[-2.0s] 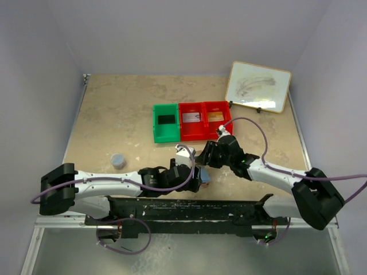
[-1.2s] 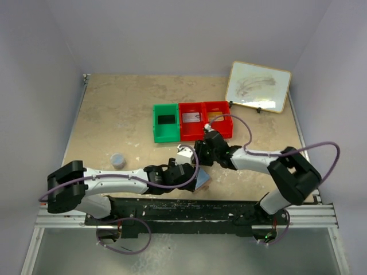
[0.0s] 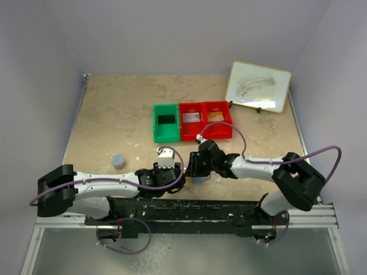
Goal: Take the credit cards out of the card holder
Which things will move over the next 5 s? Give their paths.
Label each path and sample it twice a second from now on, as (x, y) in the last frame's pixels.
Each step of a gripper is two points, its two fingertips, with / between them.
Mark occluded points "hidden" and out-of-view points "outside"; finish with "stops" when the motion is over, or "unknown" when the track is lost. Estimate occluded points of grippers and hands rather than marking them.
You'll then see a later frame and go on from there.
left gripper: (183, 173)/(182, 182) (187, 173)/(185, 183) (190, 174)/(188, 183) stops
right gripper: (187, 170)/(189, 176) (190, 170)/(192, 177) (193, 170)/(195, 177) (195, 169)/(197, 177) (195, 169)/(197, 177) (195, 168)/(197, 176) (197, 169)/(198, 175) (202, 169)/(203, 174) (199, 169)/(200, 175) (198, 169)/(199, 173) (195, 168)/(196, 173)

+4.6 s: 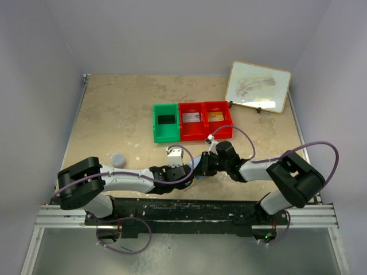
right gripper: (198, 168)/(199, 173) (194, 168)/(196, 173) (193, 175)/(194, 179) (192, 178)/(193, 181) (189, 171)/(192, 174) (189, 173)/(193, 178) (190, 173)/(193, 177) (191, 175)/(192, 178) (191, 177)/(193, 180) stops

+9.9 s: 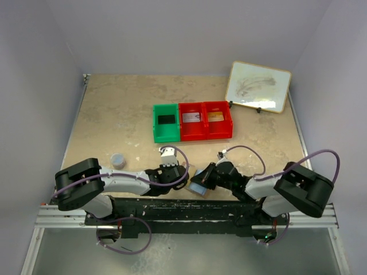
gold card with black stripe: (189, 176) (192, 178) (192, 178) (192, 178) (192, 178) (198, 178) stops
left gripper: (186, 175)/(185, 182) (187, 175)/(186, 183) (189, 175)/(187, 183) (189, 175)/(188, 183) (189, 175)/(188, 183) (190, 174)/(189, 182) (193, 172)/(191, 181) (191, 173)/(189, 179) stops
right gripper: (190, 179)/(193, 182) (196, 180)/(198, 183) (194, 179)/(199, 183) (193, 179)/(197, 182) (194, 178)/(196, 181) (200, 178)/(201, 181) stops

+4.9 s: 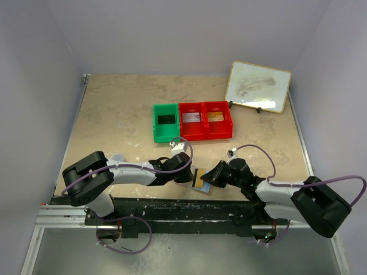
gold card with black stripe: (199, 178) (199, 178) (202, 177) (202, 168) (204, 159) (218, 128) (220, 109) (216, 114) hidden hidden hidden
left gripper: (191, 175)/(189, 180) (191, 175)/(189, 180) (187, 175)/(185, 180) (177, 167)/(175, 176) (170, 156)/(167, 168) (155, 140)/(152, 152) (144, 138)/(140, 151) stops
right gripper: (200, 177)/(203, 180) (199, 177)/(201, 179) (202, 175)/(203, 177) (202, 167)/(204, 169) (204, 159)/(205, 161) (219, 131)/(221, 133) (220, 110)/(222, 113) (214, 110)/(215, 112) (210, 114)/(212, 117) (208, 113)/(209, 116) (207, 113)/(208, 115)

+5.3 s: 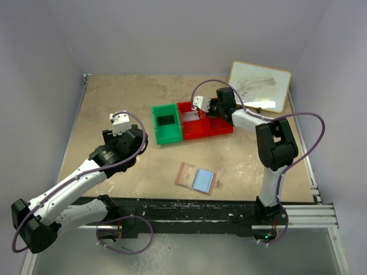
right gripper: (206, 113)/(208, 115) (205, 113)/(207, 116) (205, 113)/(207, 116) (206, 114)/(207, 117) (207, 114)/(209, 119) (211, 103)/(215, 112) (208, 113)/(216, 123) (194, 154)/(204, 159) (183, 174)/(192, 177) (177, 174)/(186, 178) (175, 174)/(183, 178)

